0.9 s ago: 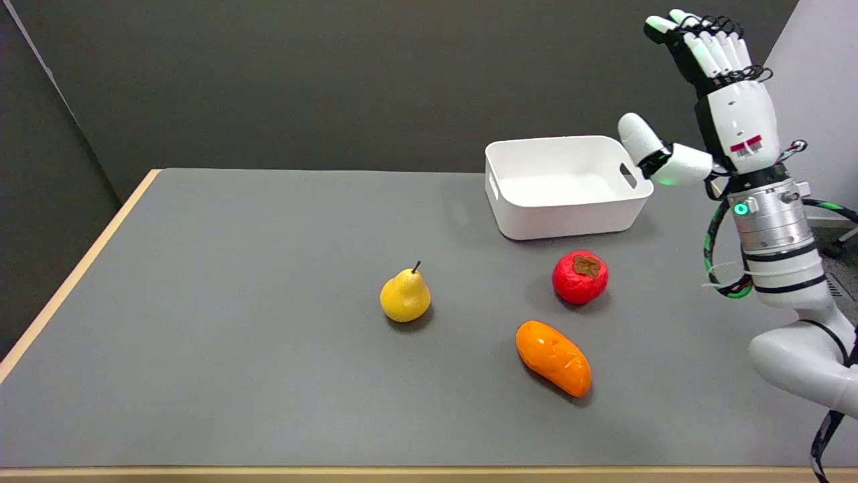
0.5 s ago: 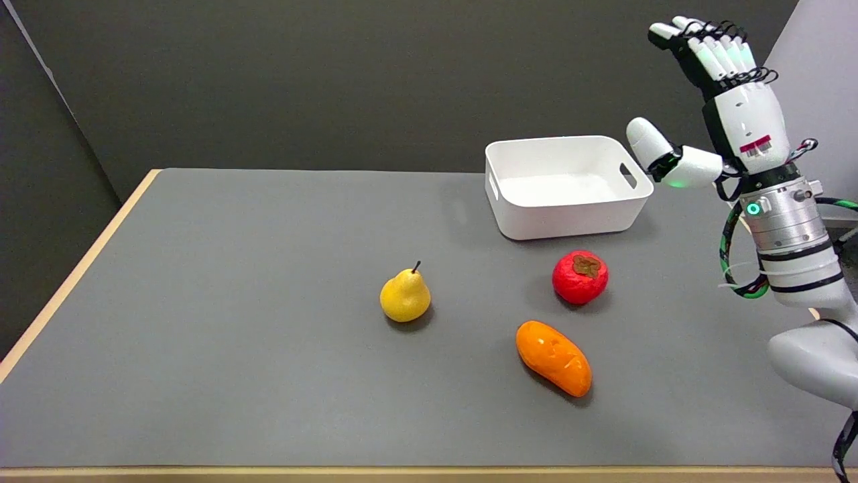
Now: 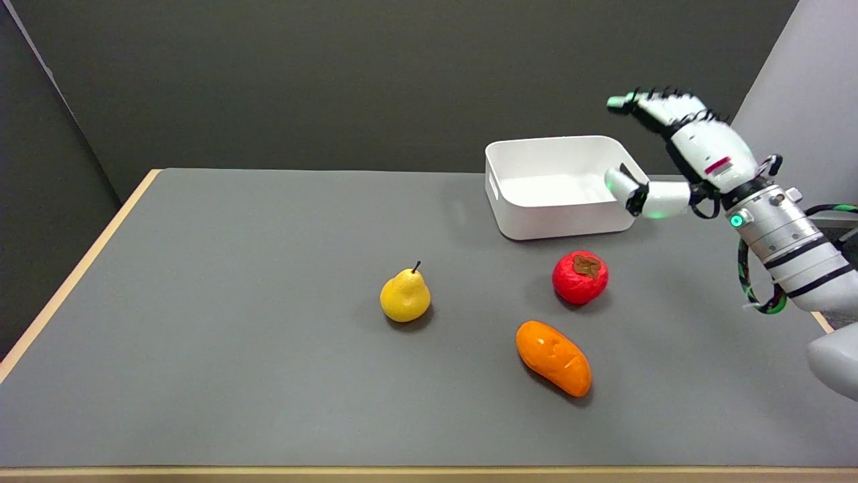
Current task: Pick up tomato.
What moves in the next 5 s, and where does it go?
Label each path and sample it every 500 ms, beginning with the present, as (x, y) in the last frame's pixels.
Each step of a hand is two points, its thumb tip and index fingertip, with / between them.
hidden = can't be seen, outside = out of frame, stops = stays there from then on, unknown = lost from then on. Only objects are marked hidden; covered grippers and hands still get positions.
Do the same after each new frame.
red tomato: (581, 278) (581, 278) (581, 278) (581, 278) (581, 278) (581, 278) (581, 278) (581, 278) (581, 281) (585, 287) (585, 256)
white five-fingered robot hand: (610, 174)/(610, 103) (611, 215)/(611, 158) (602, 233)/(599, 185) (590, 248)/(585, 204) (578, 263)/(571, 223) (571, 278)/(563, 237) (570, 288)/(559, 245) (568, 292)/(556, 249) (568, 301)/(559, 255) (571, 319)/(576, 261) (571, 290)/(579, 229)

